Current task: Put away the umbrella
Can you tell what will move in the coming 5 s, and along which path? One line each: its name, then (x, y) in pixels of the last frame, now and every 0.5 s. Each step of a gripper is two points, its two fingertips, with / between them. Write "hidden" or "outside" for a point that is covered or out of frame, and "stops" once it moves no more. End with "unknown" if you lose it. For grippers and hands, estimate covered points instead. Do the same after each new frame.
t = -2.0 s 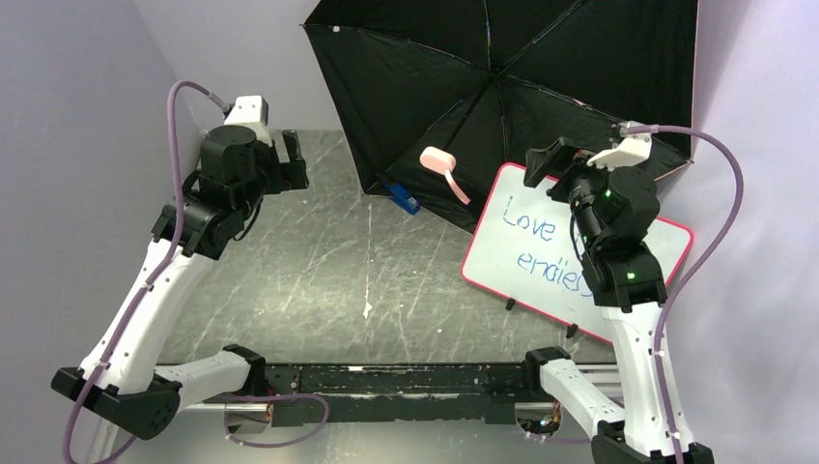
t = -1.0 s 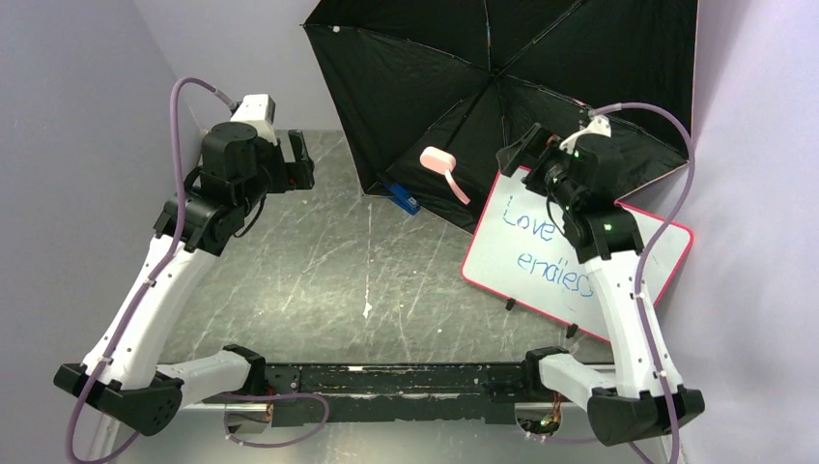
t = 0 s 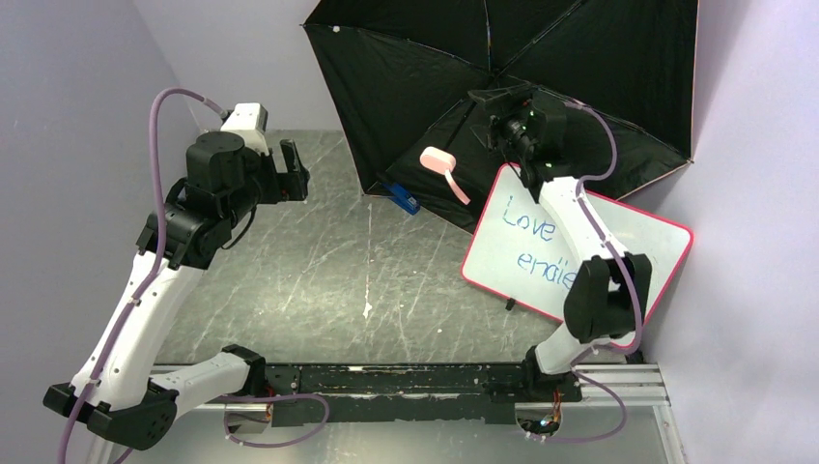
pink umbrella with black lining: (499, 92) (498, 92) (502, 81) (489, 70) (447, 70) (440, 77) (434, 84) (425, 90) (403, 90) (383, 105) (376, 118)
robot's left gripper: (266, 172)/(307, 172) (265, 177)/(307, 177) (274, 178)/(316, 180) (298, 163)/(334, 171) (352, 159)/(378, 176) (386, 163)/(411, 179) (394, 154)/(413, 163) (403, 159)/(405, 160) (396, 167)/(398, 168) (392, 174)/(393, 175) (398, 179)/(399, 180)
robot's right gripper: (471, 93)/(473, 126) (457, 88)/(457, 104) (457, 81)/(457, 84) (446, 65)/(446, 67) (396, 78)/(397, 79) (385, 90)/(387, 91) (373, 101)/(375, 101) (368, 108)/(370, 109) (369, 108)/(382, 110) (390, 99)/(405, 102) (384, 116)/(393, 115)

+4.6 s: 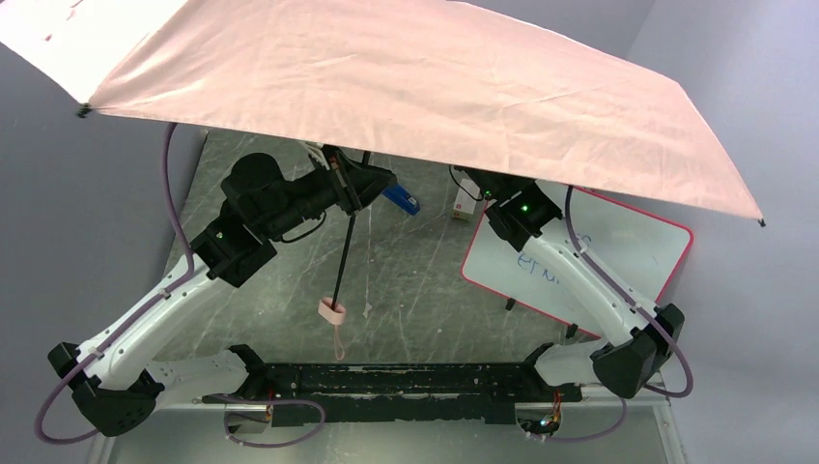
pink umbrella with black lining: (377, 109) (375, 121) (372, 133) (369, 135) (364, 139) (356, 159) (368, 130) (373, 124) (367, 134) (361, 153) (357, 152)
robot's left gripper: (395, 175)/(396, 176) (400, 180)/(401, 181) (405, 184)/(406, 185) (404, 183)/(405, 184) (409, 189)/(410, 190) (410, 193)/(411, 195) (398, 164)/(416, 181) (404, 167)/(418, 178) (411, 168)/(413, 169) (410, 168)/(412, 169) (397, 165)/(399, 166)
robot's right gripper: (386, 105)/(400, 107) (385, 115)/(393, 113) (385, 110)/(391, 108) (407, 109)/(415, 105) (389, 110)/(396, 105) (386, 107)/(387, 107) (386, 115)/(389, 115) (383, 118)/(386, 119) (378, 123)/(381, 123) (378, 123)/(381, 124) (378, 128)/(397, 128)

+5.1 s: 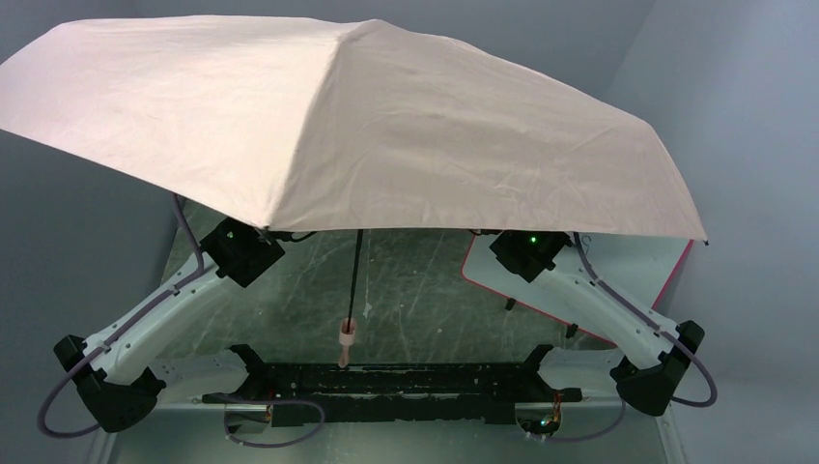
pink umbrella with black lining: (356, 151) (356, 154) (358, 159) (360, 163) (362, 161) (365, 160) (364, 162) (362, 164) (364, 167) (365, 167) (368, 175)
robot's left gripper: (395, 164)/(397, 165) (396, 165)/(398, 166) (401, 169)/(403, 170) (404, 172)/(405, 174) (405, 175)/(407, 176) (409, 180)/(411, 181) stops
robot's right gripper: (386, 132)/(409, 132) (401, 165)/(431, 165) (420, 163)/(447, 168) (429, 142)/(449, 146) (421, 133)/(438, 142) (417, 123)/(430, 127) (390, 100)/(404, 101) (381, 90)/(394, 90) (380, 81)/(391, 81) (380, 78)/(386, 78) (382, 94)/(384, 93)

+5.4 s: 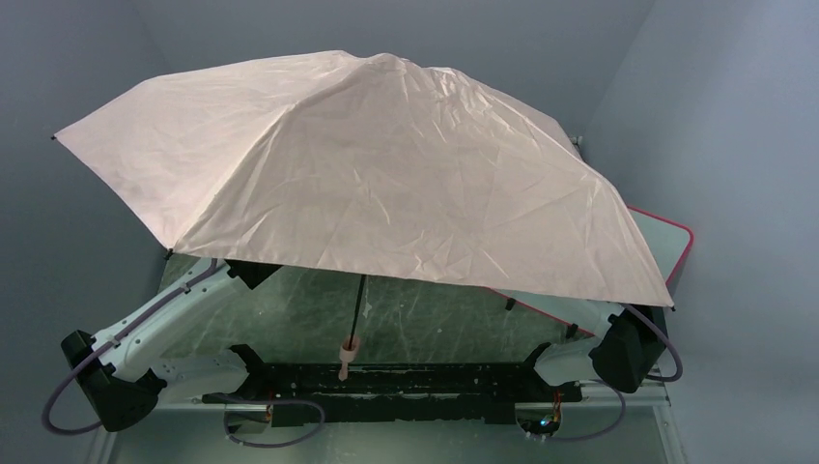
pink umbrella with black lining: (371, 182) (385, 148) (401, 128) (419, 126) (429, 120) (428, 107) (433, 92) (436, 92) (443, 97) (444, 118) (450, 107)
robot's left gripper: (406, 191)/(408, 192) (400, 190)/(410, 198) (408, 206)/(409, 207) (421, 214)/(422, 215) (418, 189)/(419, 190) (401, 186)/(415, 197) (395, 206)/(406, 215) (397, 210)/(405, 217) (402, 218)/(402, 218) (395, 237)/(396, 237) (395, 234)/(396, 234)
robot's right gripper: (385, 113)/(386, 113) (412, 73)/(413, 74) (414, 61)/(415, 63) (419, 102)/(421, 103) (391, 142)/(394, 142) (399, 109)/(401, 111) (403, 91)/(405, 93) (405, 91)/(407, 92) (410, 89)/(412, 90) (400, 132)/(404, 134) (404, 126)/(407, 127)

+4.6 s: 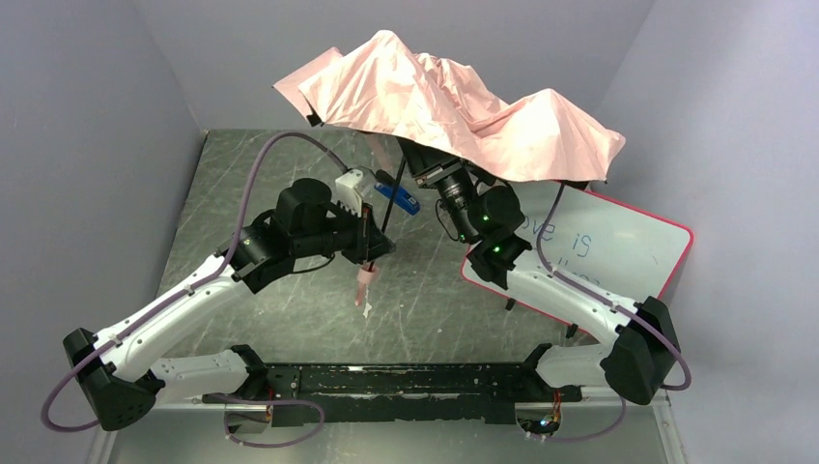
pink umbrella with black lining: (443, 126) (452, 103) (413, 139) (403, 148) (363, 154) (358, 205) (343, 211) (339, 218) (354, 223) (357, 226) (352, 249)
robot's left gripper: (393, 241)/(394, 242) (396, 223)/(397, 224) (394, 217)/(395, 218) (391, 199)/(392, 199) (352, 206)/(353, 206) (333, 256)/(334, 256) (306, 247)/(307, 247) (313, 288)/(314, 288) (328, 275)/(329, 276) (331, 259)/(335, 259) (311, 252)/(338, 254)
robot's right gripper: (398, 138)/(402, 139) (410, 115)/(414, 116) (408, 118)/(411, 120) (372, 176)/(376, 176) (331, 185)/(335, 185) (320, 233)/(324, 234) (290, 223)/(294, 226) (307, 263)/(311, 265) (325, 256)/(337, 261) (362, 291)/(380, 295) (385, 270)/(407, 269)

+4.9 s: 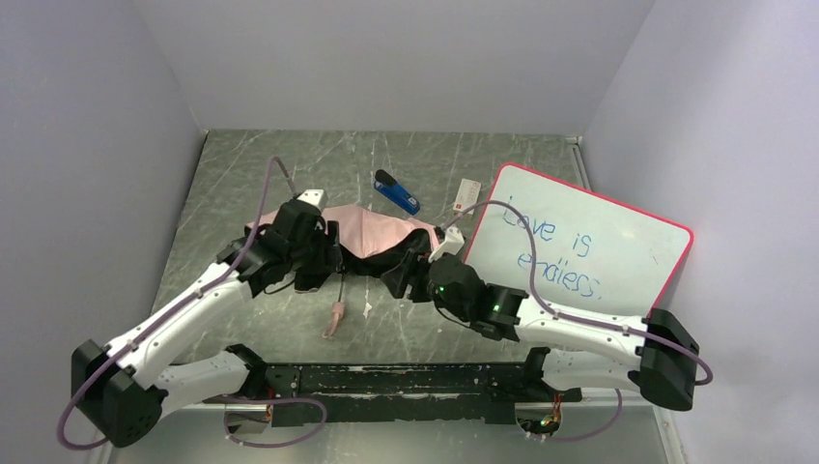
pink umbrella with black lining: (352, 249) (352, 249) (352, 249) (352, 249) (353, 252) (361, 258) (364, 266) (360, 261) stops
robot's left gripper: (313, 256)/(340, 257) (306, 192)/(312, 192) (259, 203)/(259, 203) (266, 237)/(266, 237) (307, 245)/(307, 245) (357, 253)/(357, 253) (371, 254)/(371, 254) (381, 220)/(381, 220) (287, 176)/(288, 176) (289, 208)/(289, 208) (299, 222)/(299, 222)
robot's right gripper: (383, 275)/(404, 275) (409, 206)/(426, 205) (448, 207)/(449, 207) (440, 228)/(440, 228) (407, 247)/(407, 247) (381, 252)/(381, 252) (389, 268)/(389, 268) (386, 284)/(389, 284) (414, 270)/(418, 270) (406, 265)/(410, 265) (397, 262)/(401, 262)

